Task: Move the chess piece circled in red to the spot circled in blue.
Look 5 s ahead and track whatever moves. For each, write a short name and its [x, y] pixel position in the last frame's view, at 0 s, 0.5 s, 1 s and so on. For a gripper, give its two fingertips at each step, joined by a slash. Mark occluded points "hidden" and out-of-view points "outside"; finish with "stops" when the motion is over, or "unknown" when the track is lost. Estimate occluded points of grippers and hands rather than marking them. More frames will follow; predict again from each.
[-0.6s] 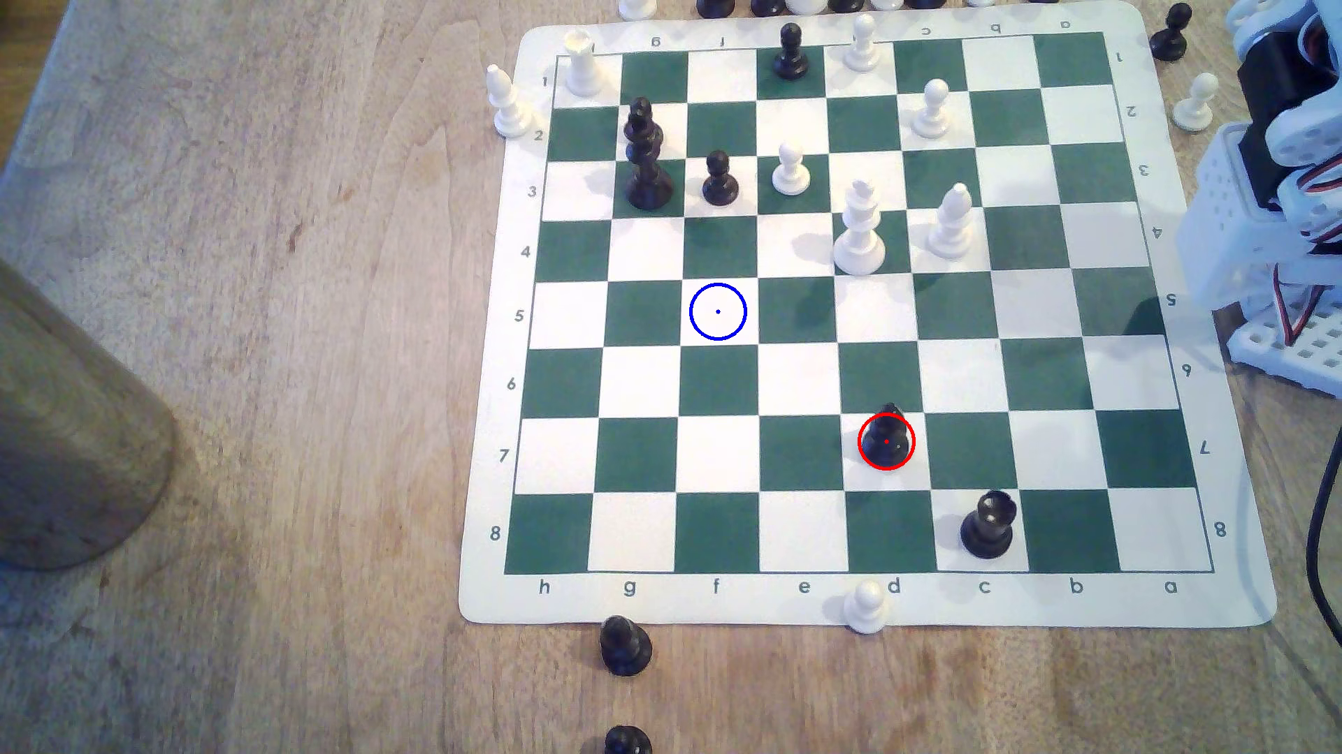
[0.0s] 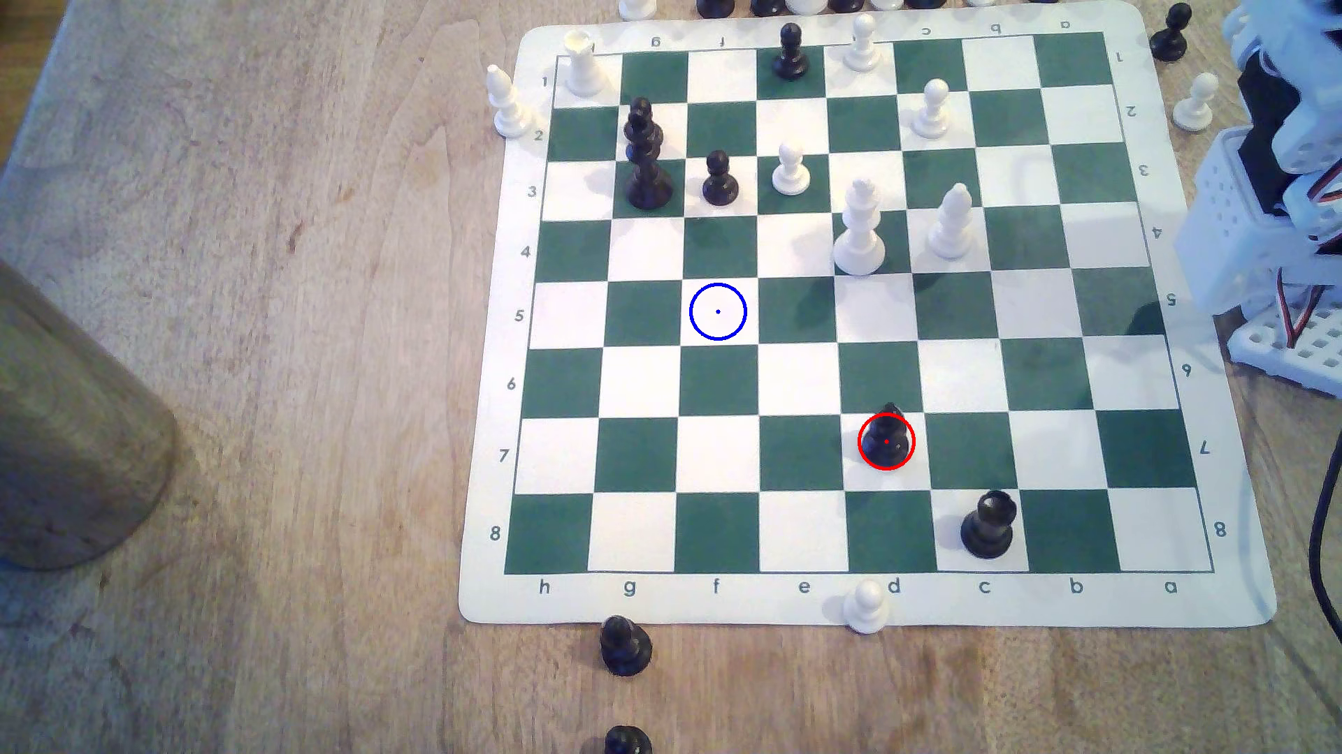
black chess bishop: [887, 438] [887, 438] [887, 438] [887, 438] [887, 438] [887, 438] [889, 433] [871, 404] [816, 349] [748, 314] [708, 296]
gripper: outside [860, 36]/[860, 36] [908, 269]/[922, 296] [938, 367]/[958, 399] [904, 402]/[920, 432] [877, 425]/[895, 462] [861, 424]/[874, 453] [881, 417]/[889, 433] [822, 355]/[829, 372] [705, 307]/[709, 324] [694, 283]/[696, 298]

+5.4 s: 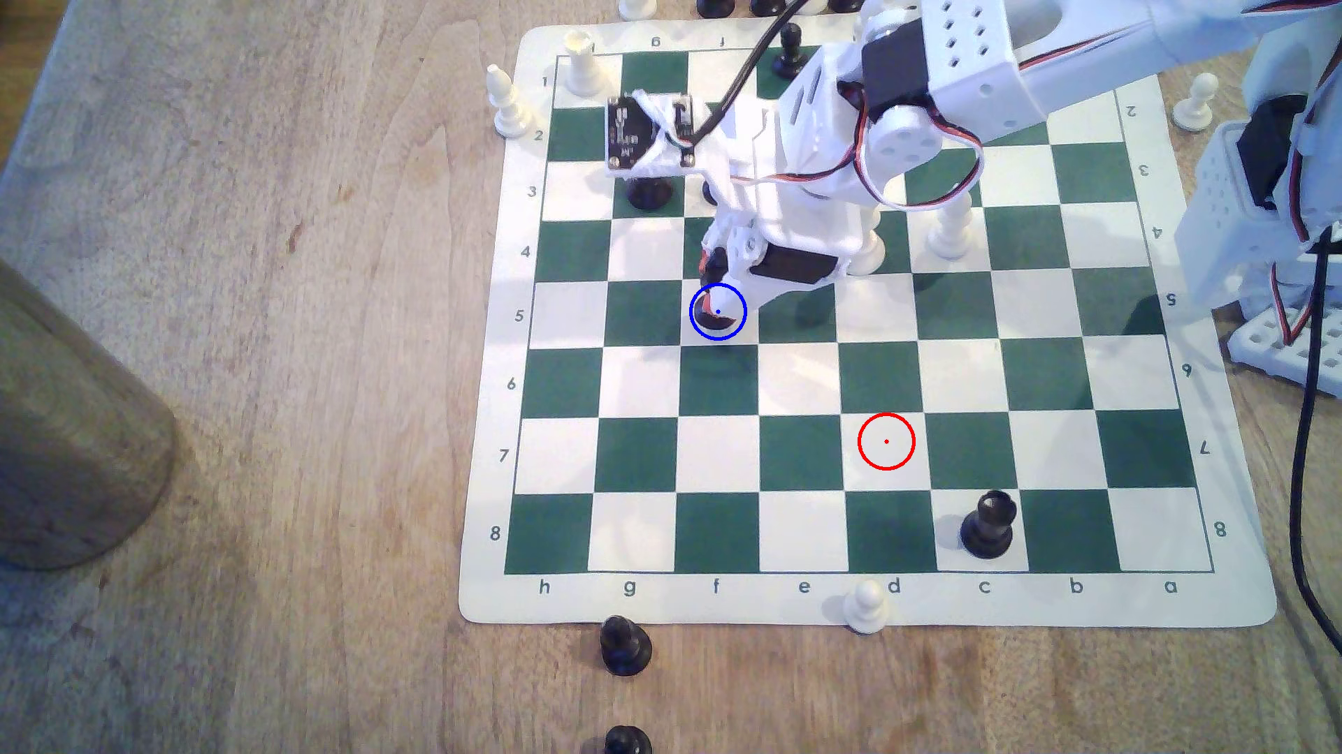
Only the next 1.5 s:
gripper: [702, 286]/[704, 302] [704, 275]/[706, 290] [708, 281]/[714, 320] [770, 261]/[779, 309]

